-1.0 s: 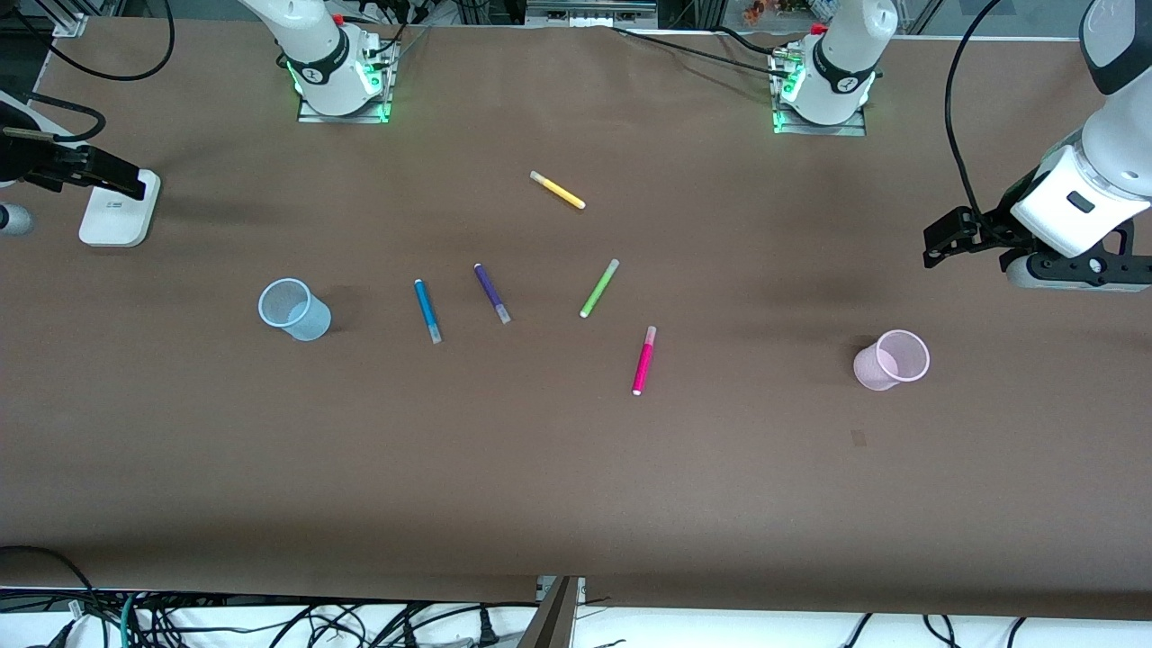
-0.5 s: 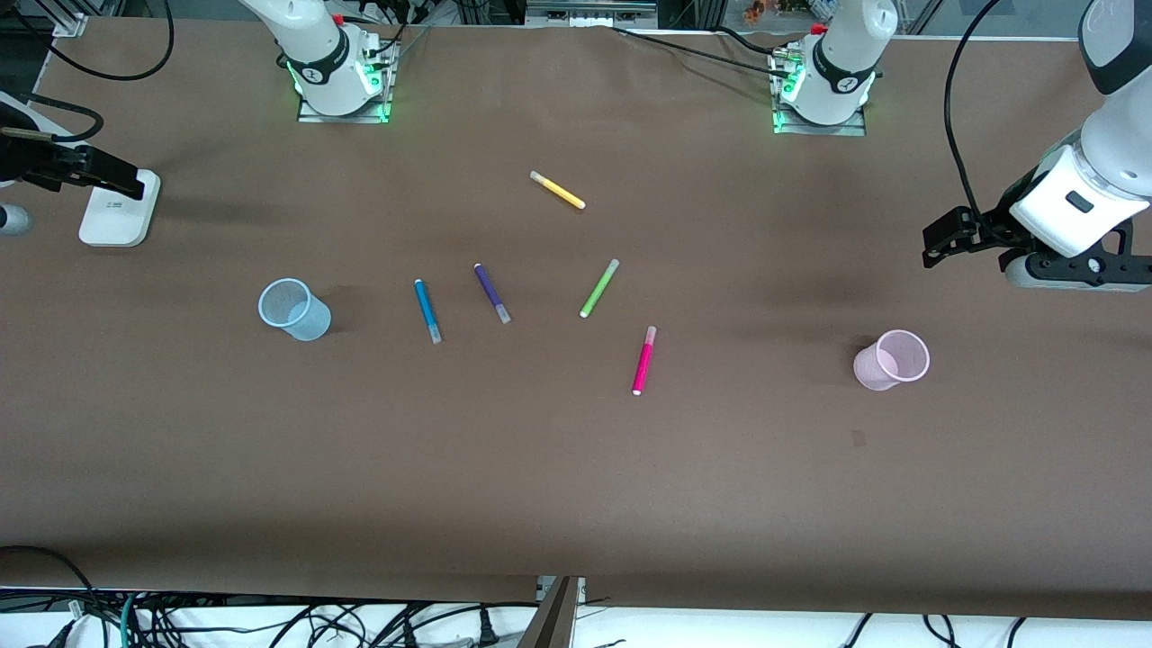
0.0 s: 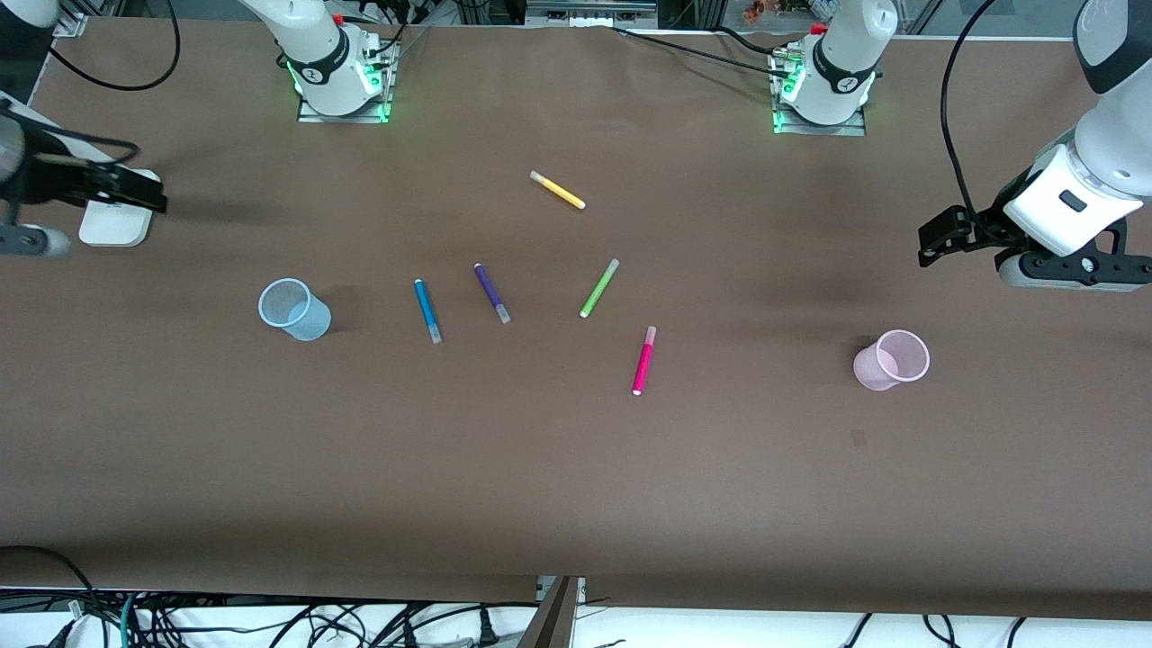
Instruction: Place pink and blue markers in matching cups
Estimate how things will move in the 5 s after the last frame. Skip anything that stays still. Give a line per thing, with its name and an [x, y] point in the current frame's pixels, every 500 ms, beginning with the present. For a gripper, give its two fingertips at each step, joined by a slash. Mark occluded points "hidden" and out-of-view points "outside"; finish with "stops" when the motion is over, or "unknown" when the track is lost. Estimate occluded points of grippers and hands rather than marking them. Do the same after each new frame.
blue marker: [427, 310] [427, 310] [427, 310] [427, 310] [427, 310] [427, 310] hidden hidden [308, 315] [292, 301] [289, 301]
pink marker: [643, 360] [643, 360] [643, 360] [643, 360] [643, 360] [643, 360] [643, 360] [646, 360] [729, 375] hidden hidden
robot's left gripper: [923, 260]/[995, 263] [900, 258]/[971, 264] [780, 303]/[837, 317] [678, 317]/[726, 339] [644, 321]/[687, 342] [628, 322]/[670, 340] [635, 334]/[660, 346] [652, 338]/[660, 341] [732, 346]/[742, 350] [871, 332]/[881, 338] [981, 333]/[990, 341]
robot's right gripper: [90, 201]/[163, 207] [198, 263]/[264, 259] [300, 318]/[357, 308] [365, 341]/[414, 329] [395, 339]/[440, 326] [407, 335]/[438, 325] [426, 331]/[434, 328] [378, 337]/[387, 332] [319, 321]/[325, 312] [306, 307]/[308, 298] [299, 299]/[300, 289]

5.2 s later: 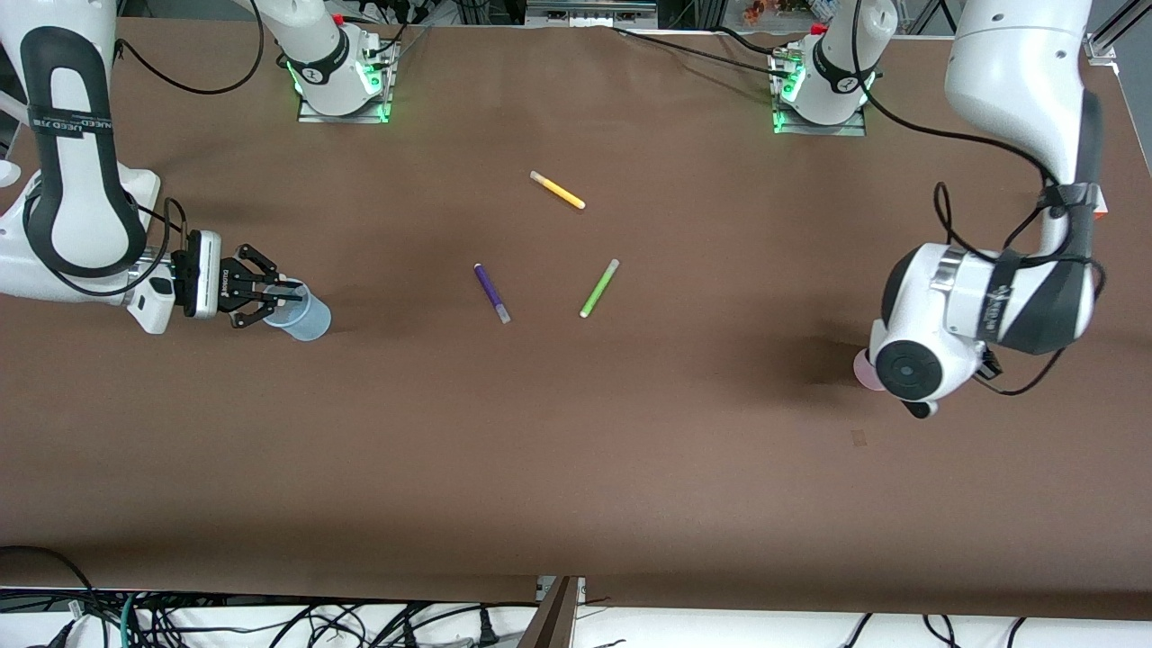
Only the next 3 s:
robot's left gripper: [972, 328]/[980, 337] [951, 314]/[966, 331] [930, 303]/[974, 344] [939, 279]/[1002, 311] [971, 271]/[1048, 303] [963, 274]/[1039, 305] [953, 274]/[1028, 299]
robot's right gripper: [299, 298]/[300, 287] [263, 328]/[279, 279] [266, 294]/[313, 265] [218, 253]/[279, 247] [69, 178]/[147, 179] [64, 157]/[140, 162] [63, 159]/[139, 164]

